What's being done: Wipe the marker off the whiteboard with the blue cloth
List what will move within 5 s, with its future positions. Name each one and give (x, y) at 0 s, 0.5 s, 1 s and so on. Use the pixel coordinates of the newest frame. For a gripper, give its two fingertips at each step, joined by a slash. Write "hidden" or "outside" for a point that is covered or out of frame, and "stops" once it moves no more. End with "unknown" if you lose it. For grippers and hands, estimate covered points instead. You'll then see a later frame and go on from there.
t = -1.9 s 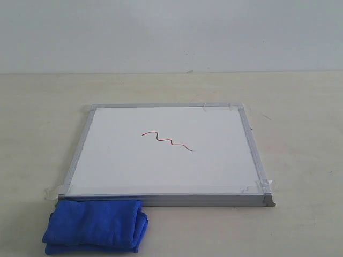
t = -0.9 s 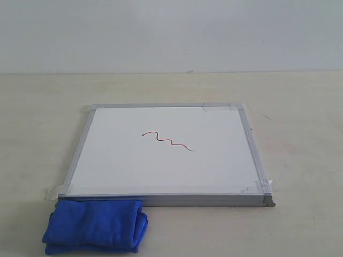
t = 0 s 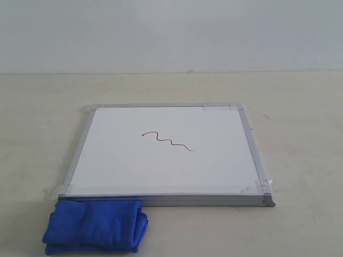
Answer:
blue cloth: (95, 226) (95, 226) (95, 226) (95, 226) (95, 226) (95, 226) (95, 225) (96, 224) (118, 165) (142, 108) (149, 115)
robot's right gripper: outside (275, 87)/(275, 87) (148, 171)/(148, 171) (77, 238)/(85, 205) outside/(69, 217) (75, 246)/(91, 206) (81, 250)/(97, 212) (91, 227)/(93, 224) (66, 160)/(67, 158) (138, 108)/(139, 107) (129, 132)/(130, 131)

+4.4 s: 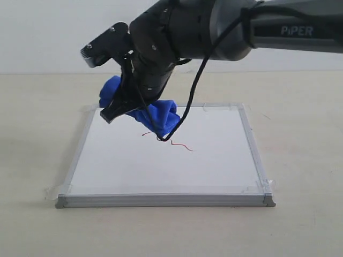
blue cloth: (140, 107) (147, 113) (154, 120) (165, 124) (180, 128) (198, 138) (186, 144) (190, 146) (203, 148) (221, 154) (223, 144)
robot's right gripper: (133, 104)/(134, 103) (129, 127)/(130, 127) (162, 119)/(163, 119) (124, 142)/(124, 141) (140, 145)/(141, 144) (196, 139)/(197, 139) (168, 151)/(169, 150) (195, 144)/(196, 144) (192, 156)/(193, 155) (214, 157)/(215, 156) (190, 144)/(191, 144)

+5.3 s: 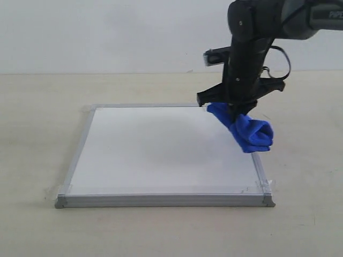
blue cloth: (243, 126) (285, 124) (280, 131) (276, 138) (273, 142) (274, 140) stops
robot's right gripper: (230, 120)/(231, 120) (277, 117)/(278, 117) (270, 127)/(271, 127) (263, 136)/(264, 136) (269, 134)/(270, 134) (248, 134)/(295, 138) (251, 124)/(300, 121) (317, 70)/(317, 70) outside outside outside

